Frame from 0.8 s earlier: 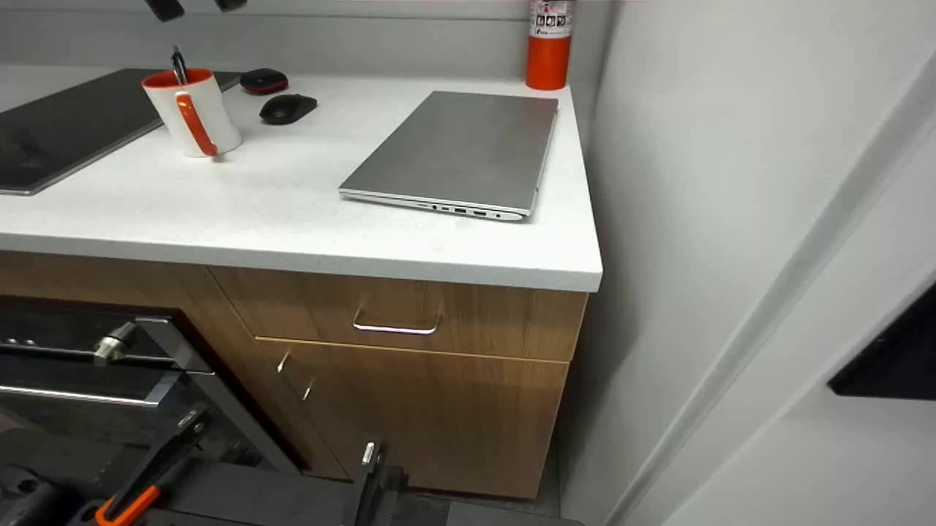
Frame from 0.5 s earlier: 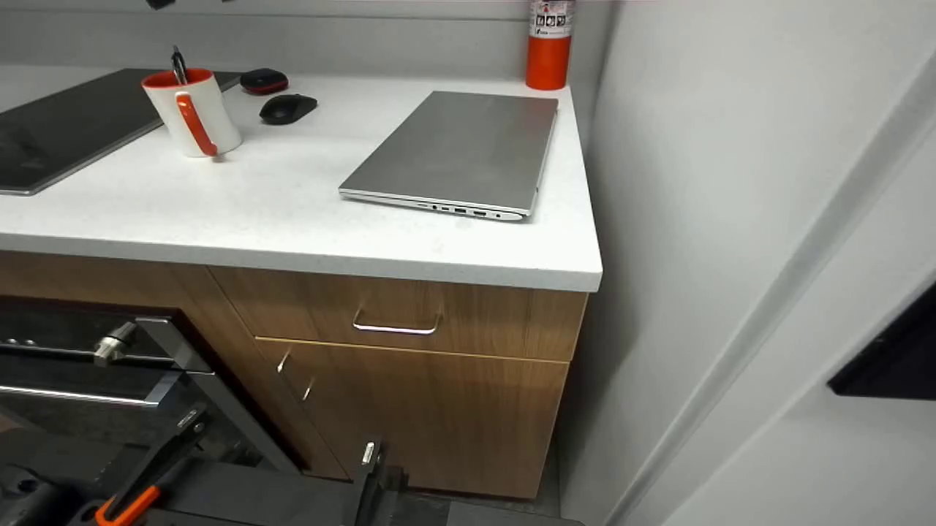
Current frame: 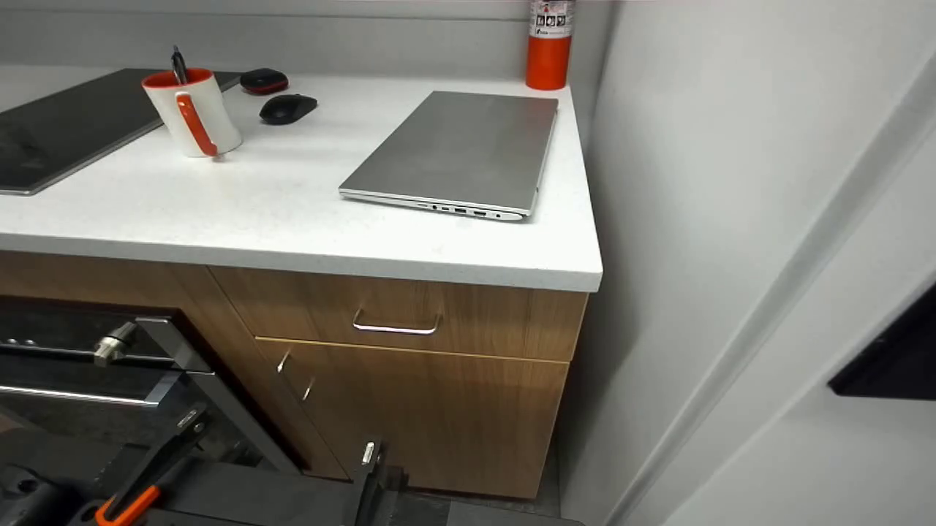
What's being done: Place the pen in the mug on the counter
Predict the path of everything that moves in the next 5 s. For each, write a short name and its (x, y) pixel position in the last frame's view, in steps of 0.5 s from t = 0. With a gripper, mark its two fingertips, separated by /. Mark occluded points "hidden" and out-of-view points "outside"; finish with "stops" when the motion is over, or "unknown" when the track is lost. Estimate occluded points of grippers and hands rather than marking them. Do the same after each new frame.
black robot gripper: outside outside outside (88, 20)/(183, 28) (94, 30)/(187, 36) (101, 40)/(191, 44) (108, 50)/(195, 53) (120, 63)/(202, 66) (143, 67)/(197, 68) (164, 71)/(192, 70) (168, 55)/(181, 53)

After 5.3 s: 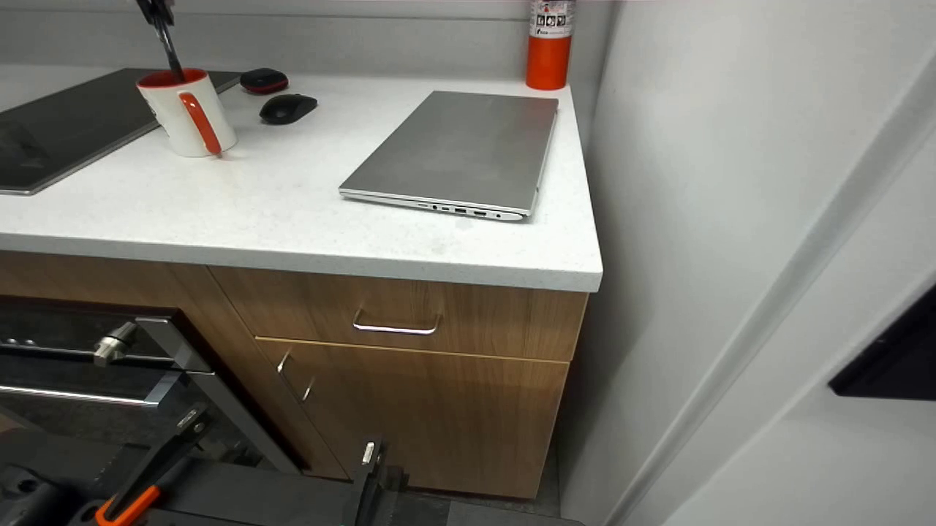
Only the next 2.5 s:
black pen: (173, 60) (164, 13) (262, 88) (287, 160) (297, 177) (297, 177)
black robot gripper: (158, 26)/(171, 25) outside (247, 56)/(263, 54) (285, 136)/(301, 135) (281, 139)/(322, 140) (264, 122)/(327, 128)

